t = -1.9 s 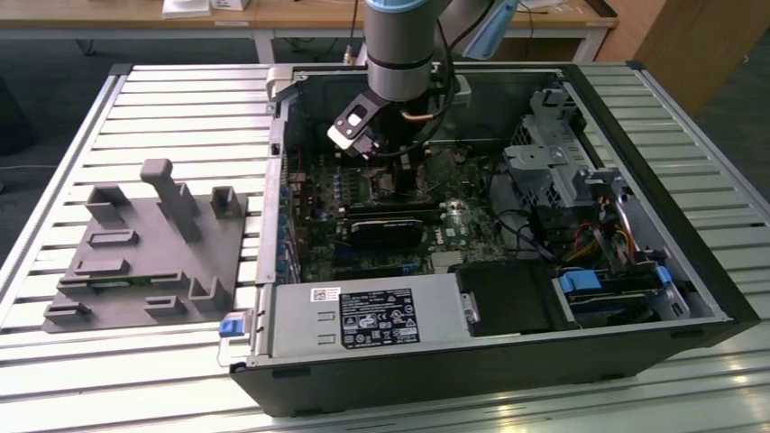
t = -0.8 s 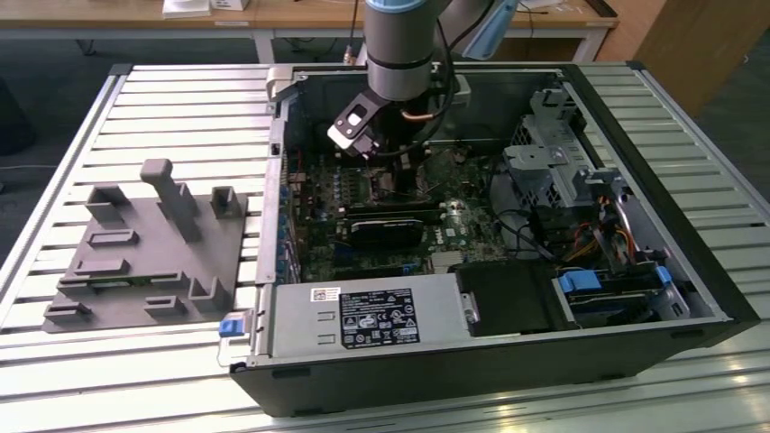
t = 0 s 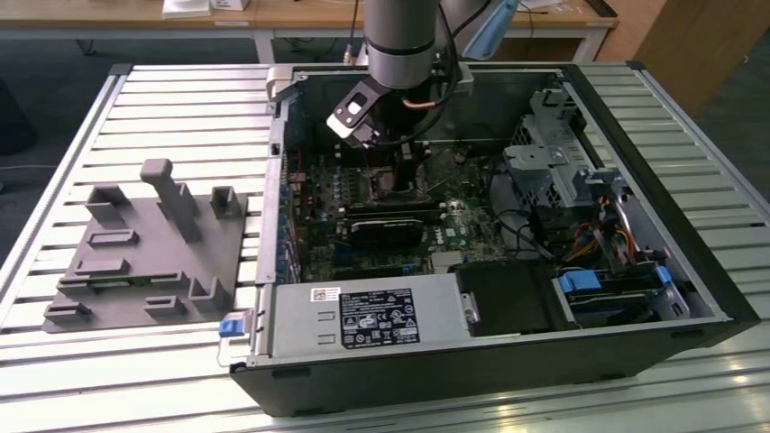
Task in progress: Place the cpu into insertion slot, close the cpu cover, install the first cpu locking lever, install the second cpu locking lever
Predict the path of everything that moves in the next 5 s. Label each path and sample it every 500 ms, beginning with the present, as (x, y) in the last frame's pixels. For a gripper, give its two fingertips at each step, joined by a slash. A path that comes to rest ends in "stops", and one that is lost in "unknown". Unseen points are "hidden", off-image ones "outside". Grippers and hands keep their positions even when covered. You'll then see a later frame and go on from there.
gripper: (400, 195)/(395, 171) (400, 194)/(395, 172) (399, 189)/(397, 178) (398, 185)/(398, 183) stops

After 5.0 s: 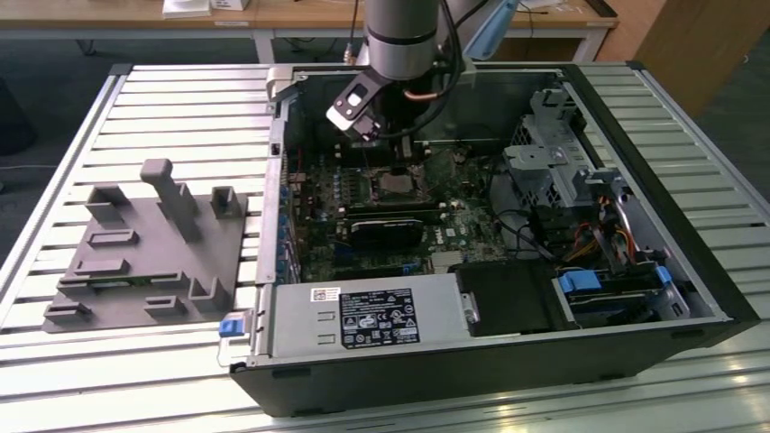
gripper: (398, 180)/(398, 179) (399, 177)/(399, 176) (399, 172)/(399, 172) (400, 168)/(400, 168) (400, 170)/(400, 169) (401, 174)/(401, 174) (404, 175)/(404, 175) (407, 173)/(406, 173) (409, 169)/(409, 168) (415, 165)/(415, 165) (425, 164)/(425, 164)

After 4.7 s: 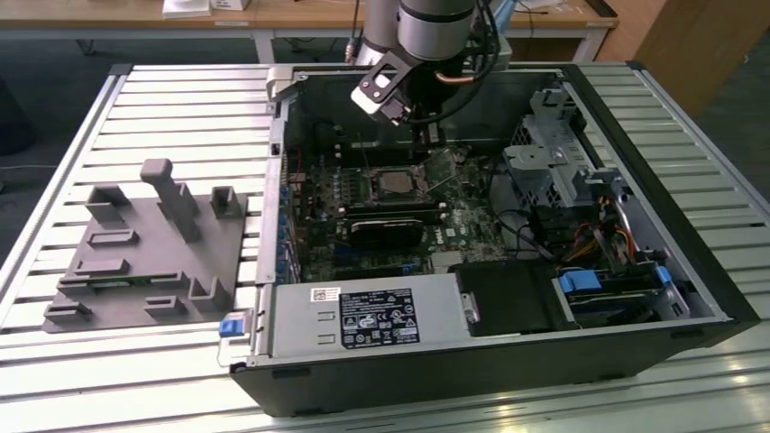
gripper: (419, 165)/(419, 165) (427, 164)/(427, 163) (431, 162)/(431, 162) (435, 162)/(435, 162) (440, 162)/(440, 162) (443, 162)/(443, 162) (448, 162)/(448, 162) (453, 162)/(452, 161) (457, 162)/(457, 161) stops

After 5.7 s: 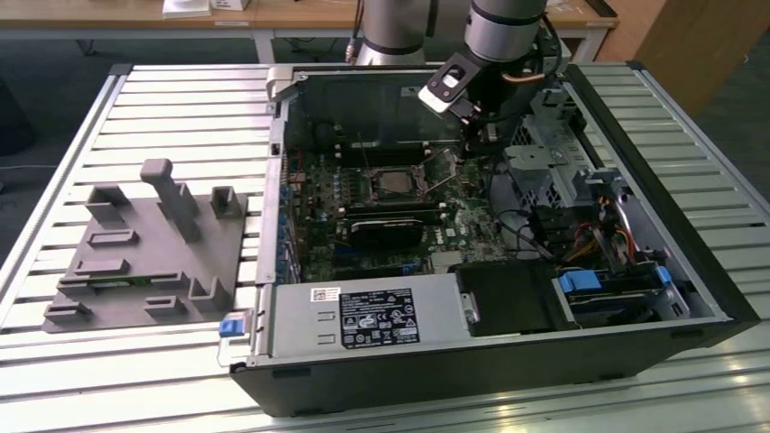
gripper: (464, 163)/(464, 163) (464, 165)/(464, 165) (464, 167)/(464, 167) (459, 168)/(459, 167) (456, 168)/(456, 168) (454, 168)/(454, 168) (453, 168)/(453, 168) (452, 168)/(452, 168) (449, 168)/(449, 168) stops

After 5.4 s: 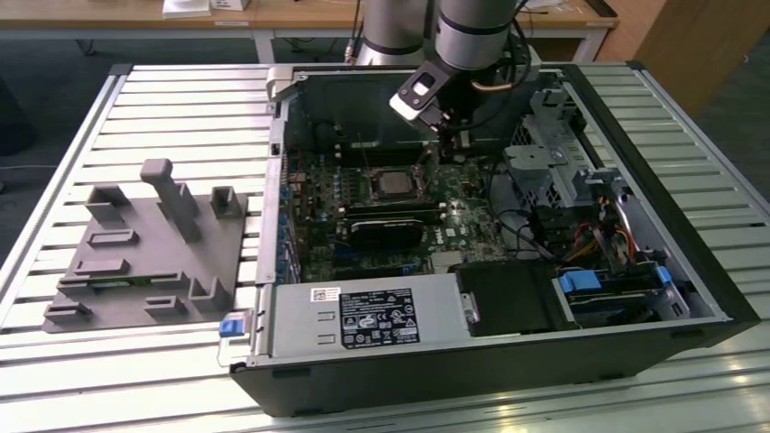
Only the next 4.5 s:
metal CPU socket cover: (422, 161) (420, 160) (417, 160) (414, 161) (409, 162) (395, 181) stops
gripper: (442, 169)/(442, 168) (439, 169)/(439, 169) (436, 169)/(436, 169) (431, 170)/(431, 169) (427, 170)/(426, 170) (424, 171)/(424, 171) (422, 175)/(422, 174) (417, 177)/(417, 177) (411, 178)/(411, 178) (411, 178)/(411, 178)

